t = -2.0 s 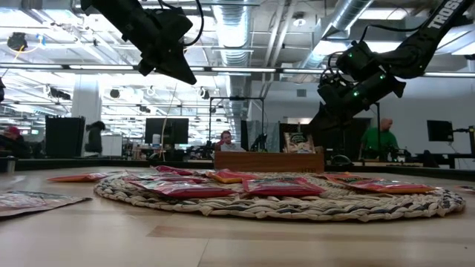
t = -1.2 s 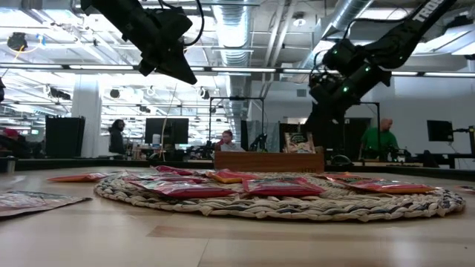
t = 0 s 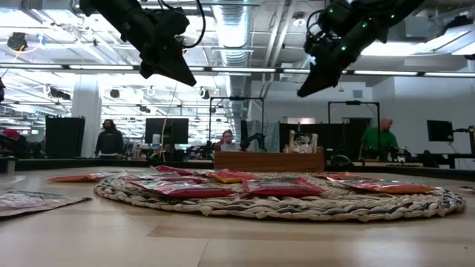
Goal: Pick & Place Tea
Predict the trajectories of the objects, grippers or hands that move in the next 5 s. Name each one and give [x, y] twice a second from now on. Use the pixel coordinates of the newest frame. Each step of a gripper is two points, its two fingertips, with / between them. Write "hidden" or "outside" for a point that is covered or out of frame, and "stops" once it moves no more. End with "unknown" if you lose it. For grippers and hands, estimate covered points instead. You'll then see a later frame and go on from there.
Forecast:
robot's left gripper: [196, 83]/[196, 83] [195, 84]/[195, 84] [195, 84]/[195, 84] [195, 84]/[195, 84] [191, 88]/[191, 88] [181, 92]/[181, 92] [150, 82]/[150, 82] [126, 89]/[126, 89] [52, 81]/[52, 81] [72, 89]/[67, 79] [34, 128]/[2, 108]
robot's right gripper: [298, 95]/[299, 96] [286, 134]/[288, 134] [283, 132]/[285, 132] [280, 132]/[282, 132] [286, 91]/[288, 92] [335, 61]/[333, 65] [352, 50]/[350, 56] [374, 33]/[371, 39] [376, 38]/[374, 44] stops

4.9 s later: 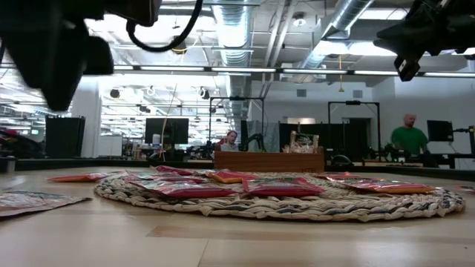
beige and green tea packet: [27, 202] [27, 202] [27, 202] [26, 200] [16, 198] [90, 115] [216, 56] [267, 56] [267, 59] stops
robot's left gripper: [57, 109]/[36, 86] [44, 154]/[13, 145] [48, 177]/[17, 175] [38, 200]/[10, 201] [28, 203]/[24, 203] [65, 84]/[65, 84] [232, 47]/[232, 47] [267, 46]/[267, 46] [266, 49]/[266, 49] stops
robot's right gripper: [376, 38]/[374, 43] [377, 38]/[374, 44] [377, 38]/[374, 44] [376, 38]/[374, 44] [376, 38]/[374, 44] [378, 36]/[375, 43] [375, 26]/[371, 33] [344, 27]/[340, 37] [296, 32]/[293, 50] [273, 41]/[271, 53] [273, 48]/[272, 56]

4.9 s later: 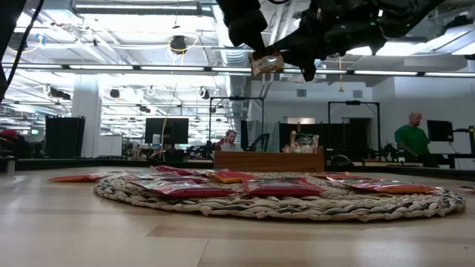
beige and green tea packet: [266, 62] [269, 62] [270, 71] [278, 89] [290, 109] [299, 119] [306, 126] [300, 134] [297, 140] [298, 142] [297, 144]
robot's left gripper: [265, 51]/[265, 51] [267, 49]/[267, 49] [265, 48]/[265, 49] [241, 49]/[244, 55] [183, 103]/[186, 107] [167, 113]/[170, 116] [164, 89]/[169, 86] [164, 80]/[169, 75] stops
robot's right gripper: [273, 47]/[272, 56] [272, 51]/[272, 53] [272, 57]/[272, 57] [280, 81]/[280, 81] [292, 98]/[292, 98] [304, 108]/[304, 108] [308, 115]/[308, 115] [299, 125]/[299, 125] [300, 133]/[300, 133] [302, 136]/[302, 136] [301, 139]/[301, 139]

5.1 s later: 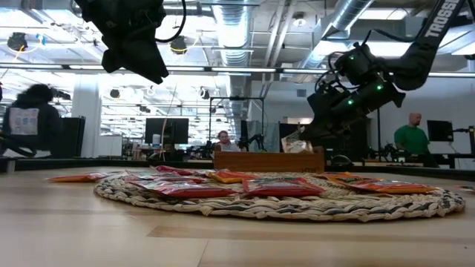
robot's right gripper: [300, 139]/[300, 139] [297, 135]/[297, 135] [297, 136]/[297, 136] [299, 140]/[299, 140] [299, 139]/[302, 141] [299, 134]/[302, 136] [305, 122]/[307, 123] [296, 142]/[297, 142] [303, 154]/[303, 154] [302, 154]/[302, 154] [297, 139]/[297, 139]

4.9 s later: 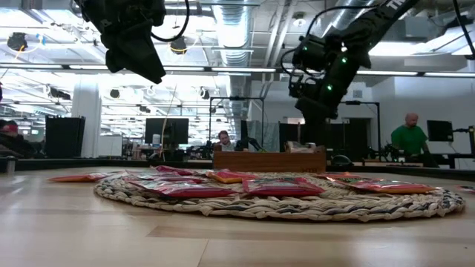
red-orange tea packet: [471, 189] [471, 189] [471, 189] [471, 189] [471, 189] [471, 189] [471, 189] [471, 189] [441, 157] [410, 124] [379, 92]
robot's left gripper: [163, 80]/[165, 74] [163, 80]/[165, 74] [159, 83]/[160, 79] [166, 78]/[168, 73] [168, 84]/[172, 79] [168, 99]/[172, 96] stops
robot's right gripper: [301, 144]/[301, 144] [293, 137]/[293, 137] [322, 89]/[322, 89] [390, 61]/[390, 61] [463, 95]/[463, 95] outside outside/[470, 166] outside/[472, 188] outside outside [373, 94]/[373, 94]

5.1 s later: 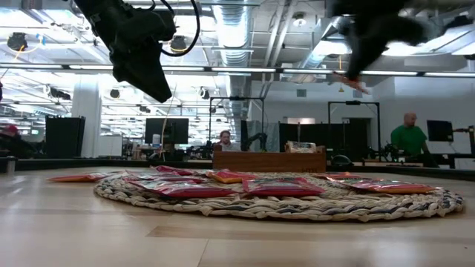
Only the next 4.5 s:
red-orange tea packet: [352, 83] [280, 88] [266, 119] [268, 124] [269, 133] [270, 138] [270, 141] [269, 146] stops
robot's left gripper: [167, 100]/[171, 96] [159, 106]/[163, 103] [157, 115]/[162, 115] [158, 109]/[163, 107] [149, 105]/[154, 101] stops
robot's right gripper: [348, 84]/[348, 84] [281, 85]/[281, 85] [268, 113]/[268, 113] [270, 119]/[270, 119] [272, 130]/[272, 130] [272, 132]/[272, 132] [272, 135]/[272, 135] [271, 139]/[271, 139] [268, 143]/[268, 143] [269, 146]/[269, 142]

